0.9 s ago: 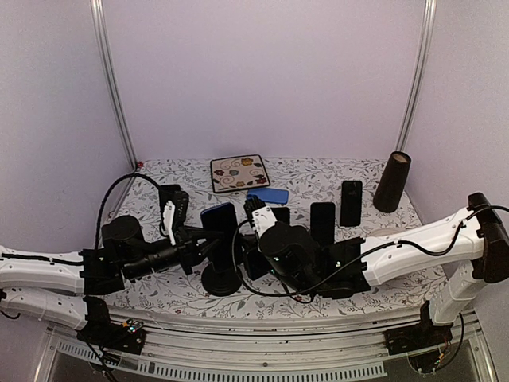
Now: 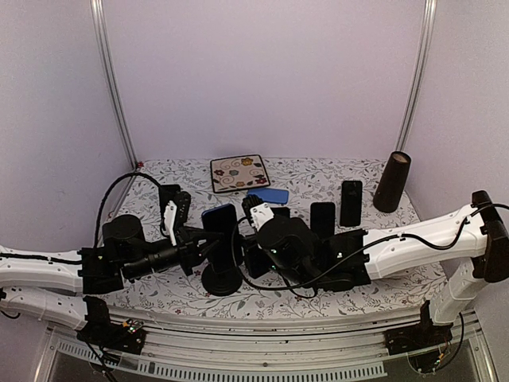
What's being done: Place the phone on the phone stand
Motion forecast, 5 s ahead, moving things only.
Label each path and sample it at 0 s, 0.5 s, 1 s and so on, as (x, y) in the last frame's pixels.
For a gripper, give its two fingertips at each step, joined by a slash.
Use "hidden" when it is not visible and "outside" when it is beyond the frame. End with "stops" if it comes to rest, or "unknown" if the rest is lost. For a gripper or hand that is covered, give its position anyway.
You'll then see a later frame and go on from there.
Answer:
black phone with blue edge: (223, 237) (224, 239) (225, 241) (227, 242) (223, 236) (219, 234) (219, 222) (220, 206) (220, 201) stops
black round-base phone stand: (222, 266) (223, 267) (224, 267) (225, 267) (221, 263) (218, 260) (218, 248) (219, 232) (221, 227) stops
robot's left gripper: (222, 236)/(223, 237) (223, 239)/(224, 240) (225, 241)/(226, 242) (227, 241)/(228, 242) (223, 236)/(224, 237) (220, 234)/(221, 235) (215, 218)/(216, 219) (217, 203)/(218, 204) (218, 198)/(218, 199) (218, 194)/(218, 204) (213, 176)/(217, 199)
robot's right gripper: (239, 245)/(244, 242) (241, 247)/(249, 243) (242, 249)/(252, 243) (244, 251)/(255, 243) (225, 252)/(234, 238) (238, 246)/(248, 233) (256, 235)/(268, 225) (257, 231)/(269, 221) (258, 228)/(271, 218) (257, 231)/(269, 221) (252, 234)/(272, 219)

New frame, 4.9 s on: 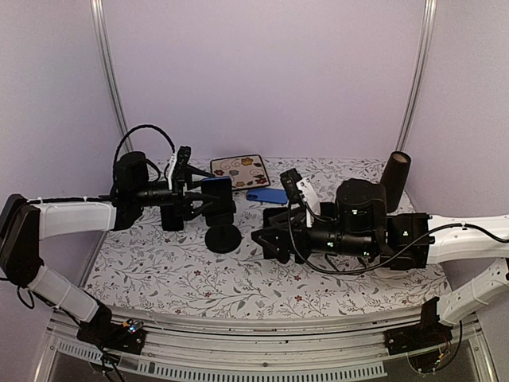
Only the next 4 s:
robot's left gripper: (214, 178)/(218, 201) (193, 172)/(204, 193) (164, 184)/(182, 195) (138, 208)/(162, 205) (112, 216)/(136, 205) (96, 210)/(120, 196) (97, 213)/(122, 203) (99, 205)/(125, 198) (110, 198)/(137, 196)
robot's right gripper: (253, 233)/(271, 220) (261, 231)/(287, 215) (319, 206)/(345, 203) (371, 204)/(395, 214) (397, 197)/(420, 212) (403, 202)/(427, 214) (397, 195)/(424, 202) (392, 196)/(419, 199) (392, 196)/(419, 199)

